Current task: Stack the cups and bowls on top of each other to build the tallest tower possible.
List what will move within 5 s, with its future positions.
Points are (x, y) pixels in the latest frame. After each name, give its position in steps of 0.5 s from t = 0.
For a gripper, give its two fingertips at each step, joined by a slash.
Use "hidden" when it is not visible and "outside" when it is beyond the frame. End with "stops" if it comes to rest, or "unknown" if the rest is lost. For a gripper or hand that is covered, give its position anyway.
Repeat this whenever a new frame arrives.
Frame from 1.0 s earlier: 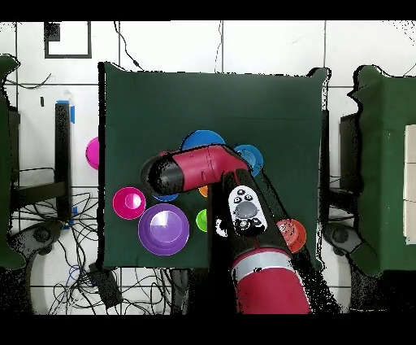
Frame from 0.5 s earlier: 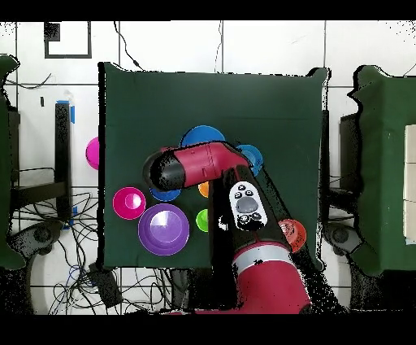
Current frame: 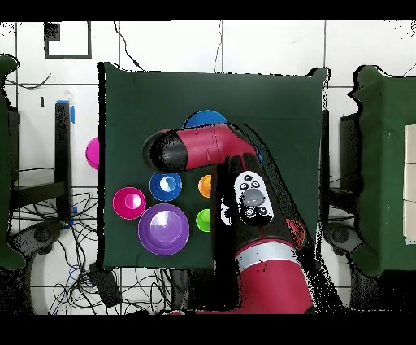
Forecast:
large light blue bowl: (206, 134) (211, 126) (216, 124) (216, 126) (212, 128) (200, 131) stops
gripper: (184, 137)/(184, 137) (188, 128)/(188, 128) (194, 126)/(194, 126) (193, 127)/(193, 127) (191, 129)/(191, 129) (180, 128)/(193, 127) (178, 125)/(191, 124) (178, 128)/(192, 127) (178, 139)/(192, 137) (181, 147)/(195, 145) (189, 147)/(203, 145)

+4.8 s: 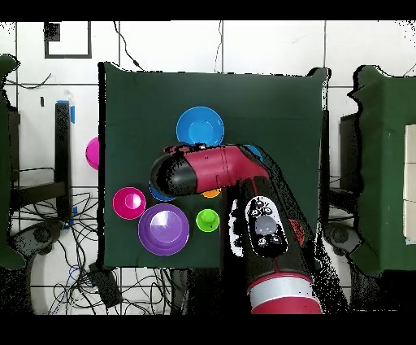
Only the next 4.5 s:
gripper: (186, 147)/(199, 146) (196, 151)/(210, 149) (207, 160)/(219, 159) (206, 171)/(218, 170) (203, 178)/(215, 176) (200, 179)/(212, 178) (197, 183)/(209, 182) (194, 191)/(206, 189) (198, 195)/(199, 194) (201, 193)/(201, 193)

